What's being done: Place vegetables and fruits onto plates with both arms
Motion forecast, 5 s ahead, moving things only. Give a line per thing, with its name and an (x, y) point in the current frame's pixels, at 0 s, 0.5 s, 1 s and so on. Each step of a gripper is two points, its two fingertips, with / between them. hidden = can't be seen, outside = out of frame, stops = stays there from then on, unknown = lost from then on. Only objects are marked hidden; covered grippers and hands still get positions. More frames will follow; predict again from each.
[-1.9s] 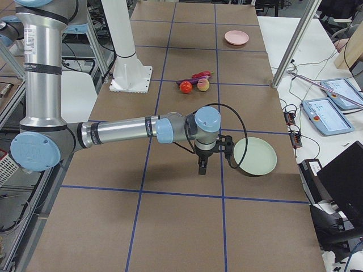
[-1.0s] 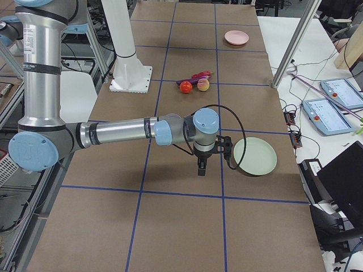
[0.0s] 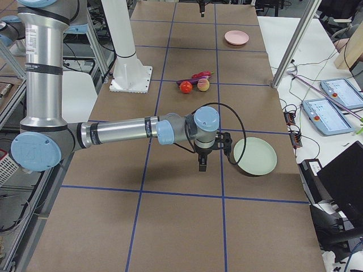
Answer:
purple eggplant: (192, 81) (192, 81) (192, 81) (192, 81) (192, 81) (192, 81) (192, 81) (192, 81) (194, 77) (200, 68) (207, 58)
robot's left gripper: (200, 14)/(201, 18) (201, 33)/(204, 39) (200, 55)/(203, 62) (195, 65)/(196, 74) (195, 72)/(196, 81) (192, 75)/(193, 83) (191, 77)/(192, 84) (192, 79)/(193, 84) (192, 81)/(193, 86) (194, 76)/(196, 79) (205, 57)/(207, 60)
robot's right gripper: (202, 150)/(202, 168) (201, 150)/(201, 168) (200, 150)/(201, 167) (199, 150)/(199, 167) (199, 150)/(199, 167) (198, 150)/(199, 167) (198, 150)/(199, 168) (198, 151)/(199, 169) (198, 151)/(198, 169) (198, 150)/(199, 168) (201, 141)/(203, 159)

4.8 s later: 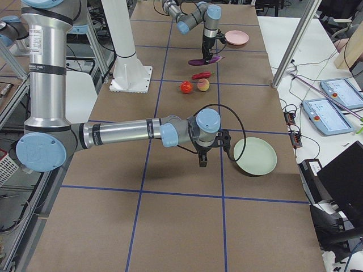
purple eggplant: (204, 61) (213, 50) (223, 39) (231, 30) (236, 32) (237, 33) stops
yellow-pink peach: (203, 85) hidden hidden hidden (203, 85) (203, 85) (203, 85) (203, 85) (203, 85) (203, 85) (215, 86)
robot's left gripper: (203, 63)/(204, 66) (209, 45)/(210, 48) (219, 36)/(220, 38) (230, 31)/(232, 34) (236, 33)/(238, 35) (236, 33)/(239, 35) stops
robot's right gripper: (200, 145)/(201, 163) (201, 127)/(204, 143) (205, 99)/(206, 114) (202, 80)/(202, 93) (201, 75)/(200, 87) (207, 76)/(205, 87) stops

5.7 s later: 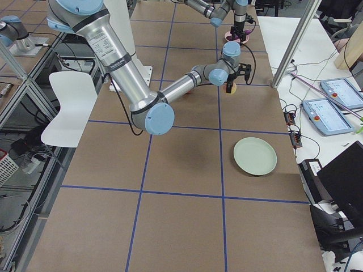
red chili pepper: hidden hidden (201, 75) (201, 75) (201, 75) (208, 68) (221, 54) (235, 39) (239, 35) stops
yellow-pink peach: (231, 87) (240, 110) (250, 133) (252, 147) (249, 156) (247, 160) stops
robot's left gripper: (232, 42)/(239, 47) (218, 56)/(225, 61) (206, 66)/(214, 72) (201, 71)/(208, 78) (200, 74)/(205, 79) (205, 73)/(207, 76) (222, 56)/(224, 58) (237, 38)/(239, 40) (240, 34)/(241, 36) (240, 35)/(242, 38) (239, 35)/(243, 41)
robot's right gripper: (231, 82)/(230, 93) (247, 102)/(247, 113) (256, 126)/(257, 138) (254, 143)/(255, 155) (252, 146)/(253, 160) (252, 138)/(254, 152) (240, 116)/(240, 130) (219, 93)/(216, 105) (203, 83)/(199, 94) (195, 82)/(191, 92) (190, 79)/(187, 90)

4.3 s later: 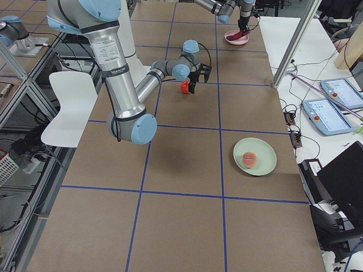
round red fruit: (186, 87) (186, 87) (186, 87) (187, 87) (190, 85) (194, 84) (199, 85) (214, 104) (230, 123) (245, 142) (247, 148)
robot's left gripper: (240, 34)/(242, 37) (239, 35)/(243, 41) (239, 35)/(243, 42) (238, 37)/(242, 44) (237, 39)/(241, 45) (238, 39)/(243, 45) (232, 34)/(236, 40) (219, 25)/(221, 30) (219, 15)/(219, 20) (217, 9)/(217, 14) (215, 8)/(215, 12)
robot's right gripper: (197, 82)/(193, 93) (192, 80)/(188, 91) (186, 78)/(183, 89) (185, 78)/(182, 88) (187, 81)/(184, 91) (188, 82)/(186, 91) (200, 79)/(198, 88) (220, 90)/(219, 100) (236, 116)/(236, 126) (245, 137)/(245, 147) (251, 142)/(252, 155)

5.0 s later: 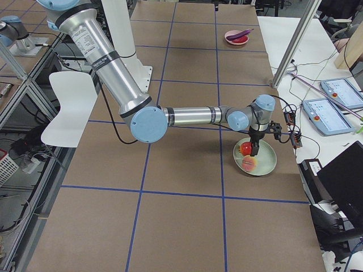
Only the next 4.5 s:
robot's left gripper: (215, 8)/(215, 12) (213, 3)/(212, 9) (209, 0)/(207, 5) outside/(207, 4) outside/(207, 3) outside/(208, 2) outside/(207, 2) outside stops
robot's right gripper: (252, 142)/(252, 156) (250, 145)/(251, 160) (230, 146)/(229, 164) (214, 145)/(212, 163) (201, 151)/(201, 170) (197, 158)/(199, 177) (200, 157)/(202, 177) (200, 157)/(203, 176) (202, 157)/(204, 177) (206, 156)/(208, 175)

